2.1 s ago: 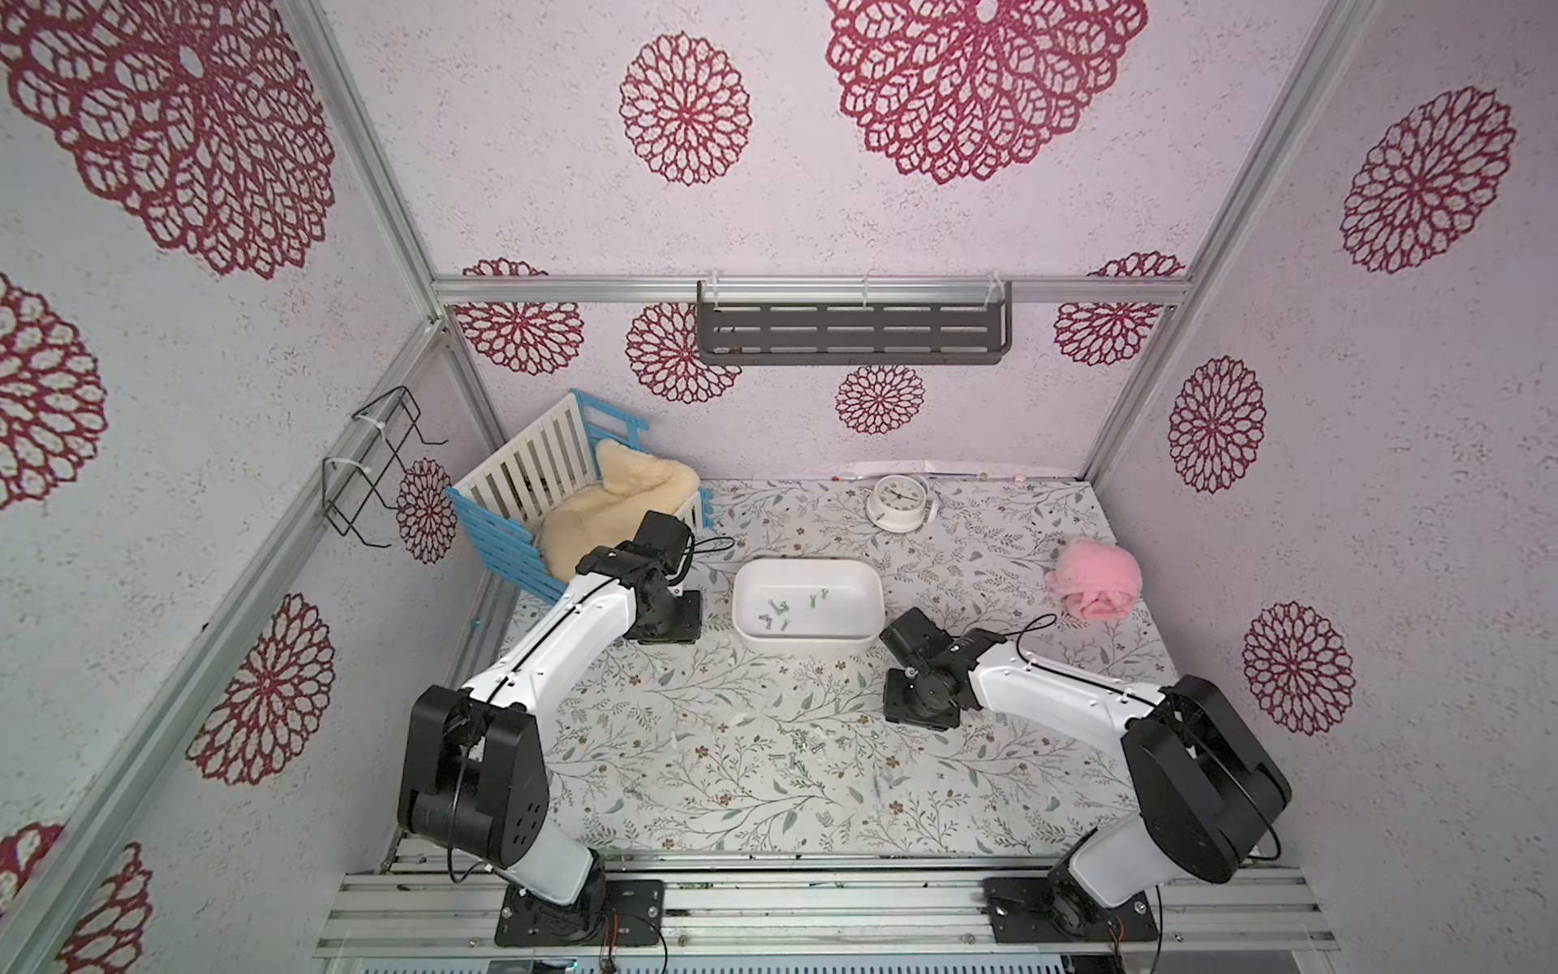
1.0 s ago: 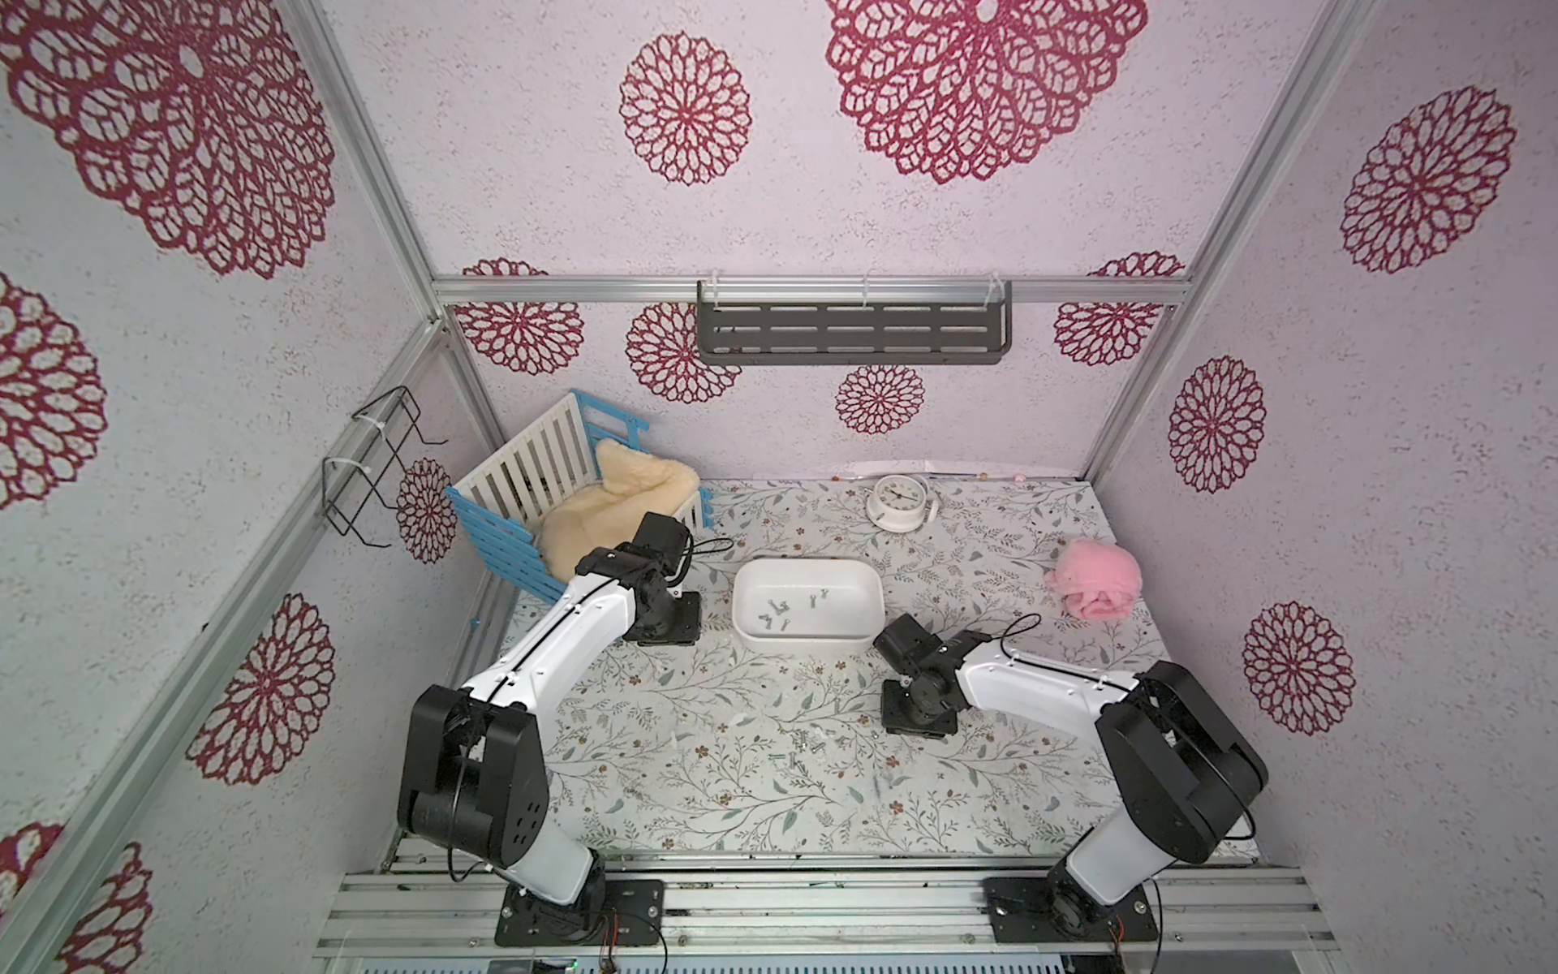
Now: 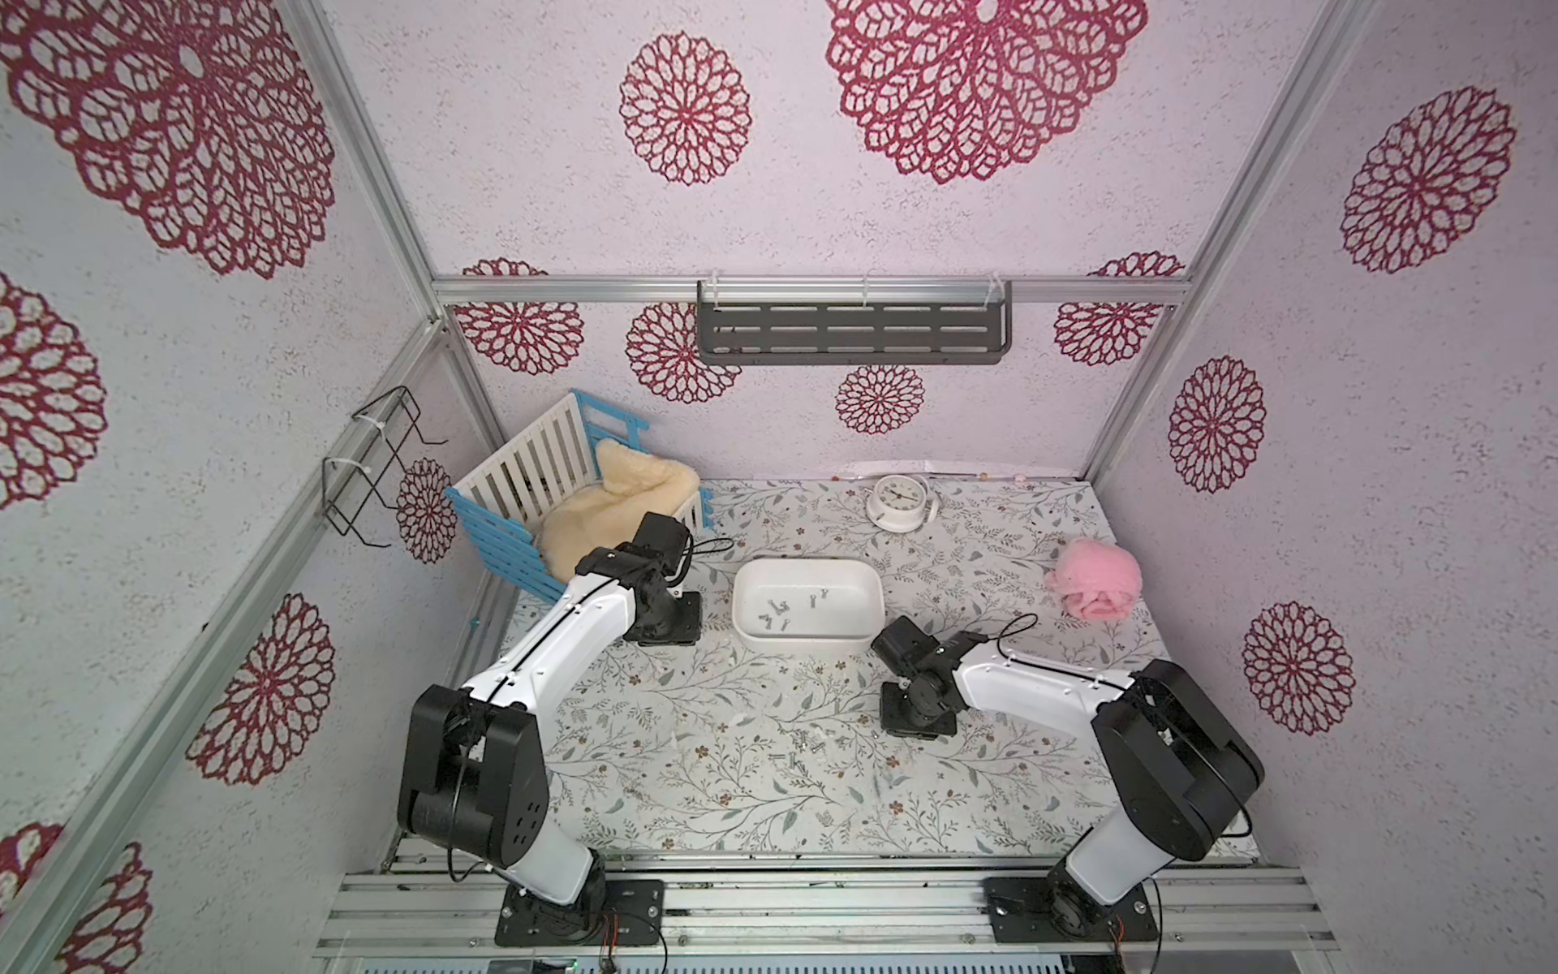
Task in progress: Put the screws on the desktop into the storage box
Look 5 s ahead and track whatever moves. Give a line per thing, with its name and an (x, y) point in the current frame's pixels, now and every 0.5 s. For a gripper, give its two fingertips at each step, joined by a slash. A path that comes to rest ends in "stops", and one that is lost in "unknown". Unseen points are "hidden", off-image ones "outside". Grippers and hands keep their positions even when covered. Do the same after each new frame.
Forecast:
robot's left gripper: (670, 634)/(692, 634) (670, 634)/(692, 634) (668, 634)/(689, 633) (666, 633)/(687, 632) (666, 633)/(688, 632) (666, 633)/(688, 632) (669, 633)/(691, 632) (719, 680)/(743, 683) (755, 721)/(781, 725) (766, 752)/(792, 757) (760, 757)/(786, 762)
robot's right gripper: (896, 729)/(905, 730) (880, 701)/(888, 702) (821, 610)/(829, 611) (771, 587)/(778, 587) (770, 598)/(786, 598) (769, 591)/(793, 590) (835, 634)/(861, 636) (902, 648)/(929, 656) (919, 656)/(945, 664) stops

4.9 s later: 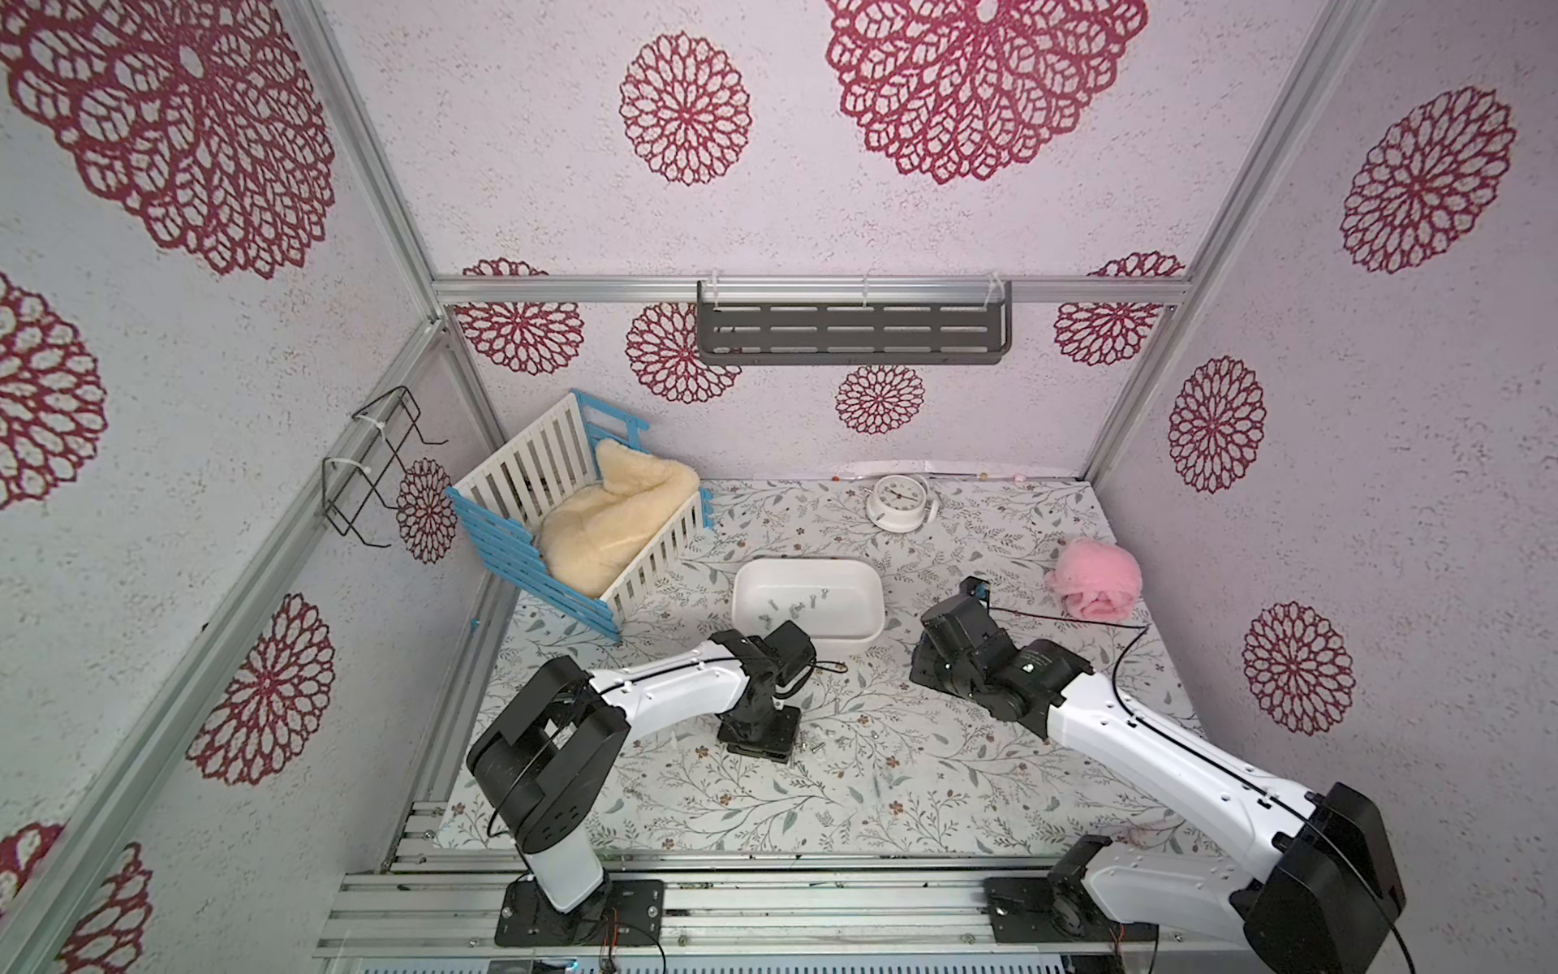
robot's left gripper: (761, 756)/(787, 761) (760, 759)/(785, 764) (764, 758)/(786, 762) (769, 759)/(788, 763) (777, 763)/(793, 768) (775, 765)/(786, 768) (774, 764)/(779, 766) (774, 747)/(777, 748) (771, 612)/(774, 612) (769, 559)/(772, 559) (770, 576)/(773, 576)

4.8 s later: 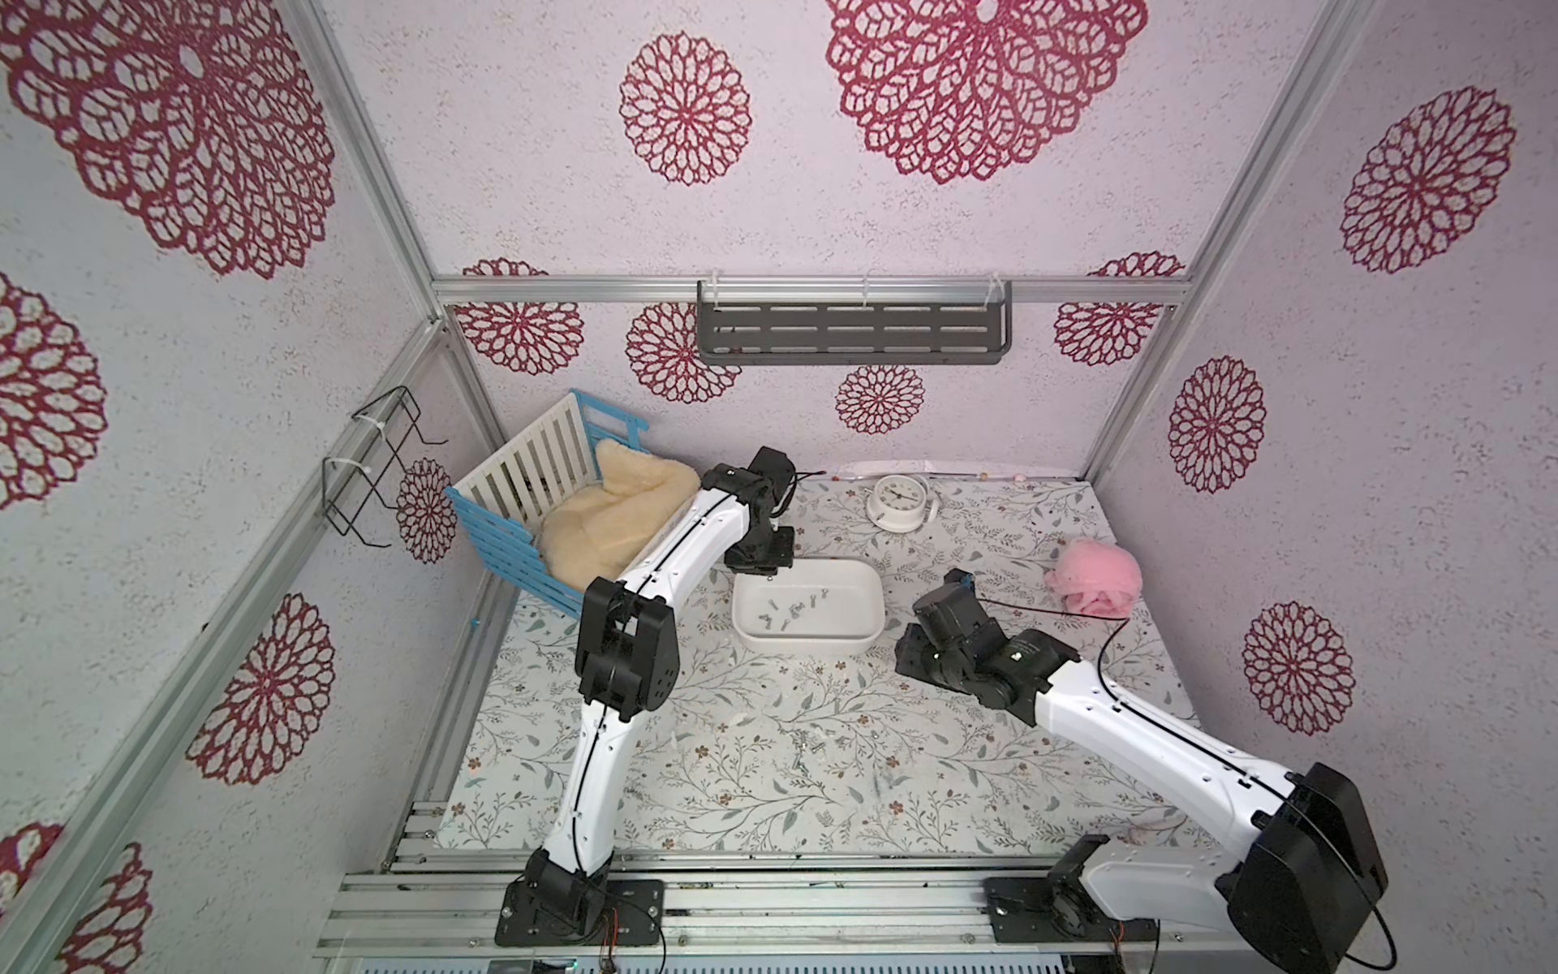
robot's left gripper: (769, 572)/(772, 572) (769, 582)/(772, 582) (762, 594)/(779, 594) (730, 545)/(758, 545) (660, 625)/(689, 622) stops
robot's right gripper: (898, 647)/(923, 656) (896, 649)/(921, 658) (895, 650)/(920, 658) (888, 662)/(913, 669) (873, 692)/(898, 697) (865, 718)/(890, 722) (865, 726)/(888, 729) (866, 733)/(886, 735) (867, 736)/(885, 738) (861, 729)/(872, 730) (863, 730)/(870, 730)

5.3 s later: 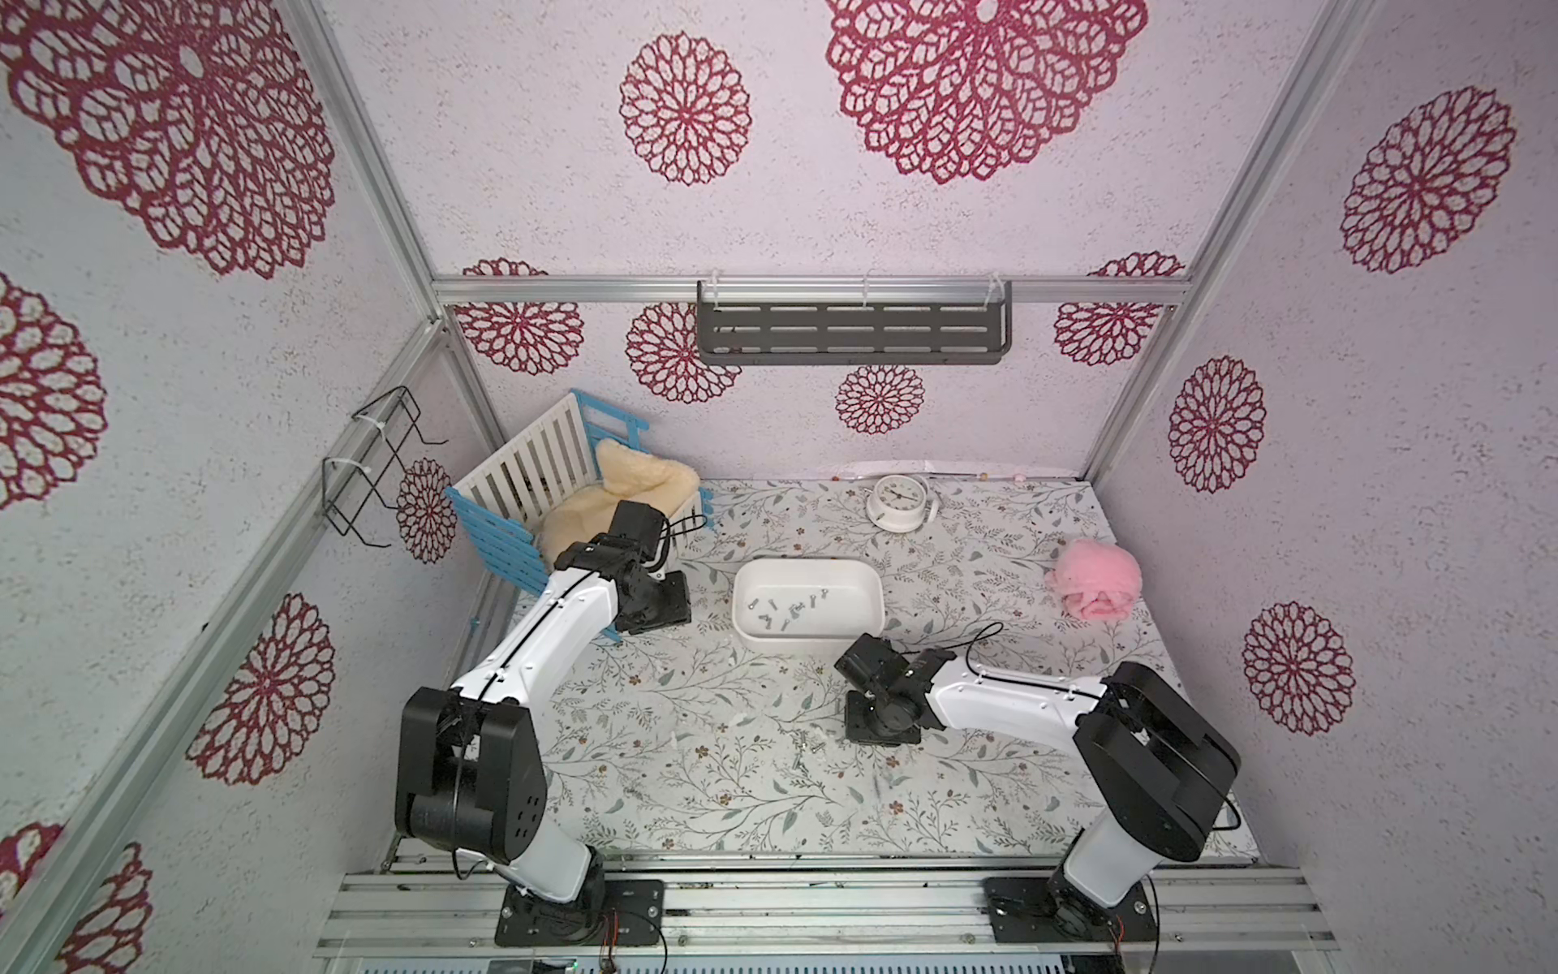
robot's left gripper: (662, 618)/(689, 612) (662, 618)/(689, 612) (662, 618)/(689, 612) (661, 618)/(687, 611) (662, 618)/(689, 611) (662, 618)/(689, 611) (661, 618)/(688, 611) (661, 618)/(687, 611) (663, 618)/(689, 611) (666, 618)/(693, 611) (722, 655)/(750, 653)
robot's right gripper: (860, 733)/(867, 733) (862, 734)/(863, 734) (861, 721)/(861, 721) (848, 651)/(849, 651) (810, 581)/(811, 581) (787, 598)/(788, 598) (771, 595)/(781, 597) (764, 583)/(778, 585) (830, 611)/(846, 613) (882, 679)/(898, 683) (904, 671)/(922, 678)

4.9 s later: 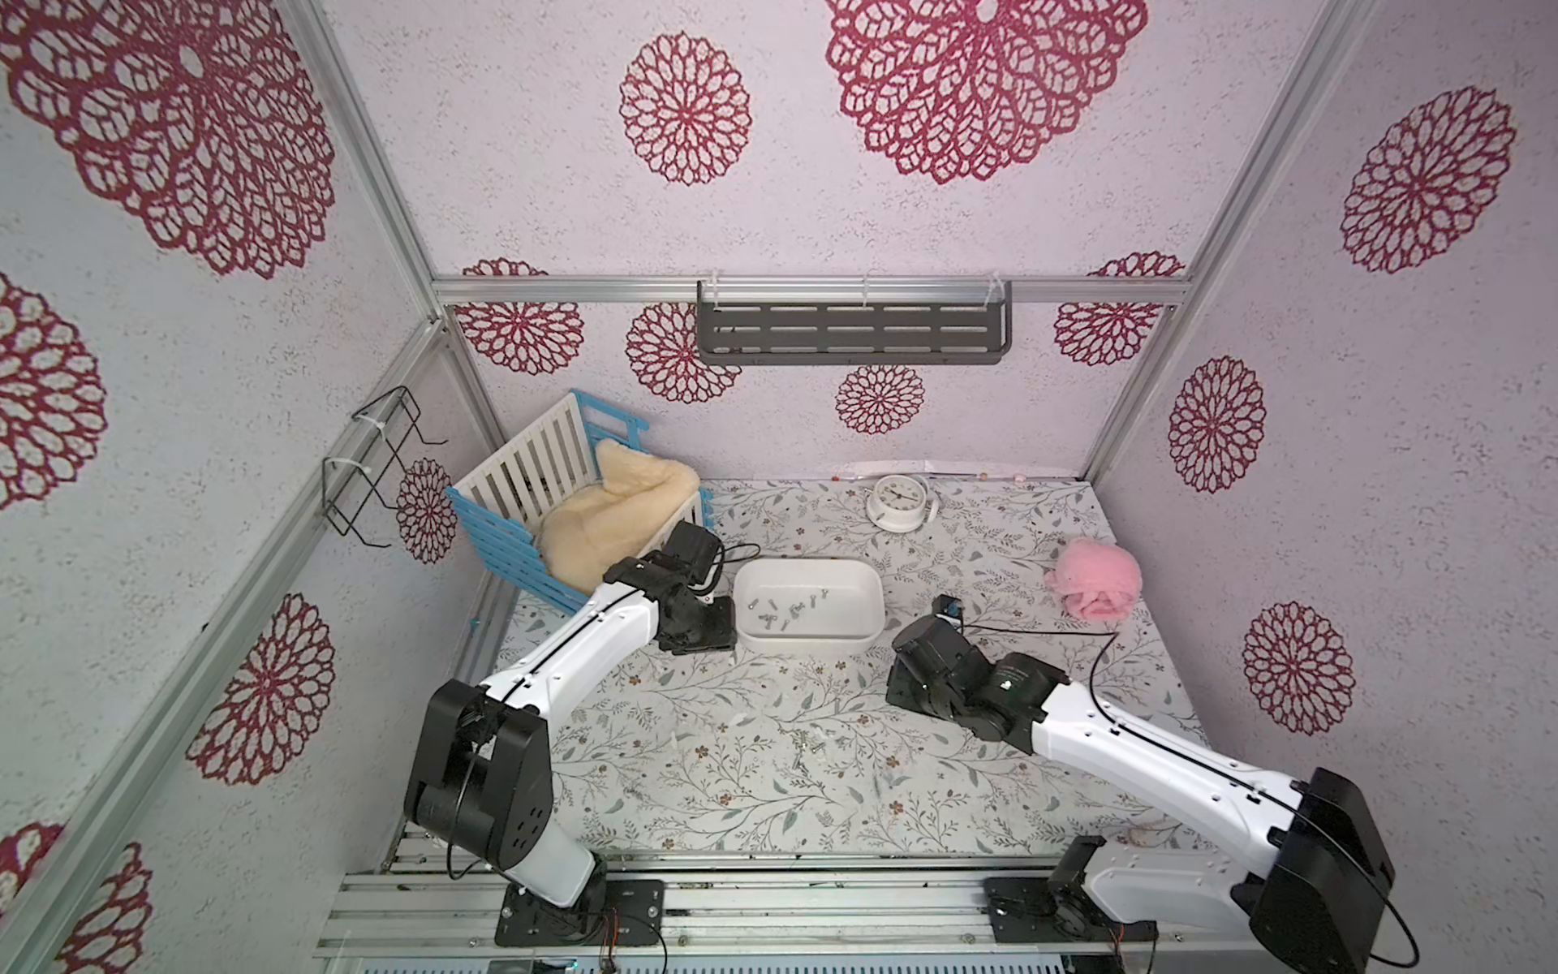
robot's left gripper: (709, 642)/(736, 639) (777, 705)/(804, 708) (793, 731)/(816, 734) (796, 740)/(817, 744) (795, 744)/(811, 747) (796, 745)/(803, 746) (795, 704)/(800, 705) (762, 582)/(768, 583) (758, 583)/(763, 584) (761, 601)/(766, 601) (763, 606)/(769, 606)
robot's right gripper: (893, 676)/(911, 682) (934, 667)/(952, 676) (936, 680)/(955, 688) (938, 678)/(956, 687) (939, 678)/(957, 686) (935, 679)/(953, 688) (931, 678)/(949, 687) (924, 675)/(942, 683) (917, 673)/(935, 681) stops

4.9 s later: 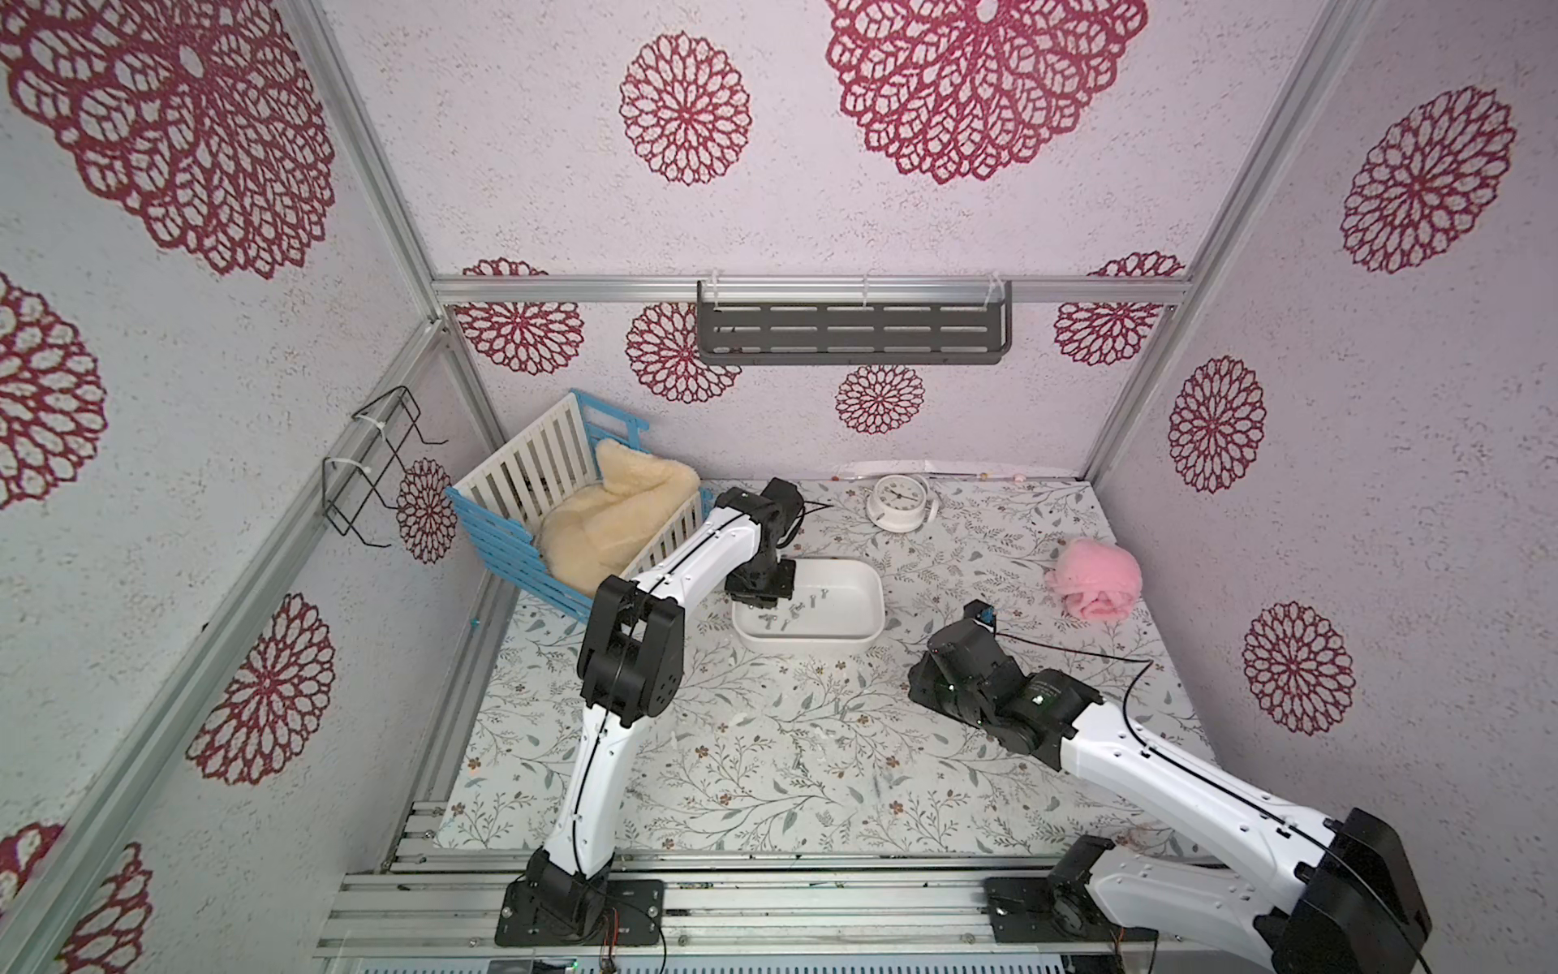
robot's left gripper: (763, 605)/(769, 606) (760, 613)/(772, 614) (737, 557)/(764, 558) (653, 599)/(680, 594) stops
robot's right gripper: (911, 673)/(929, 681) (910, 673)/(928, 681) (893, 682)/(912, 690) (817, 708)/(839, 710) (790, 750)/(812, 747) (788, 771)/(809, 764) (781, 777)/(798, 770) (782, 779)/(798, 772) (790, 788)/(807, 780) stops

